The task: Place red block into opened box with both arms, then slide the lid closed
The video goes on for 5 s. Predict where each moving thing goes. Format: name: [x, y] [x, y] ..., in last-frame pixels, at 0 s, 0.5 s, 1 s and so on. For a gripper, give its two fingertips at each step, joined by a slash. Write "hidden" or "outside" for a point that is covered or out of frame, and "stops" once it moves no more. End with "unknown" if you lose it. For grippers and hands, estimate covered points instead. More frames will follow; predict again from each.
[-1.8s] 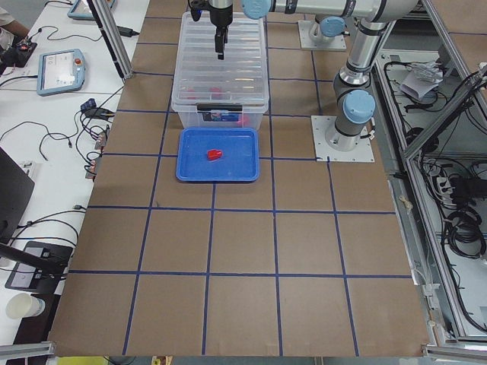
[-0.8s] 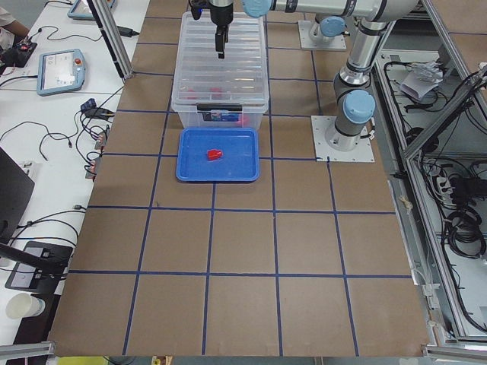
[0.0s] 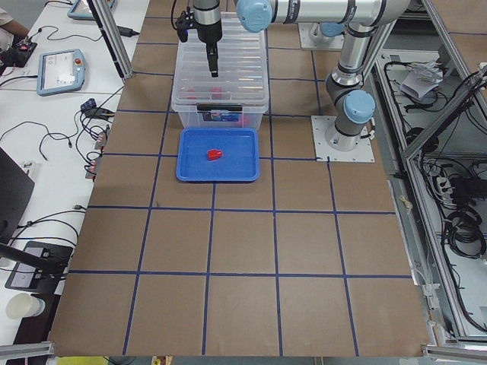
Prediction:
red block: [215, 154] [215, 154] [215, 154] [215, 154] [215, 154] [214, 153] [212, 146] [209, 125] [206, 104] [205, 87] [211, 96]
clear ribbed plastic lid: [221, 58] [221, 58] [221, 58] [221, 58] [221, 58] [221, 57] [222, 52] [222, 42] [223, 33] [224, 24] [224, 22]
robot's left gripper: [216, 80]/[214, 63] [205, 115]/[201, 97] [202, 143]/[197, 125] [208, 156]/[202, 139] [212, 162]/[209, 145] [216, 163]/[214, 148] [213, 152]/[212, 145] [200, 125]/[200, 118] [201, 90]/[202, 84] [205, 90]/[206, 85] [211, 100]/[211, 95]
robot's right gripper: outside [226, 9]/outside [224, 15]/[228, 5] [225, 17]/[228, 7] [225, 18]/[228, 9] [224, 17]/[227, 7] [224, 14]/[226, 3] [225, 4]/outside outside outside outside

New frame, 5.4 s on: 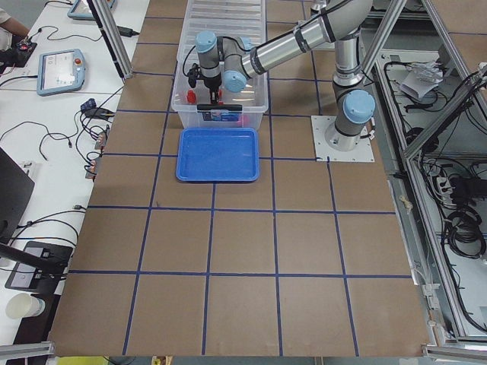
clear ribbed plastic lid: [224, 21] [224, 21] [224, 21] [224, 21] [224, 21] [224, 21] [224, 21] [224, 21] [223, 30] [222, 38] [222, 45]
robot's left gripper: [217, 108]/[217, 102] [217, 110]/[218, 101] [216, 87]/[216, 72] [217, 59]/[218, 43] [227, 64]/[226, 49] [228, 69]/[227, 53] [224, 64]/[224, 49] stops
robot's right gripper: outside outside outside outside outside outside outside outside outside [223, 1]/outside [222, 7]/outside

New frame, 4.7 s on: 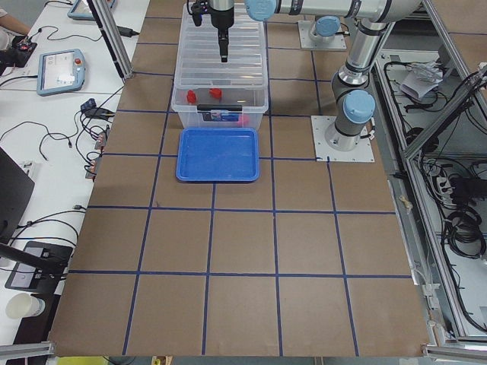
clear ribbed plastic lid: [222, 41] [222, 47] [222, 53] [221, 56] stops
robot's right gripper: [223, 4]/outside [222, 10]/outside [222, 12]/[225, 0] [221, 12]/[224, 1] [218, 1]/outside outside outside outside outside stops

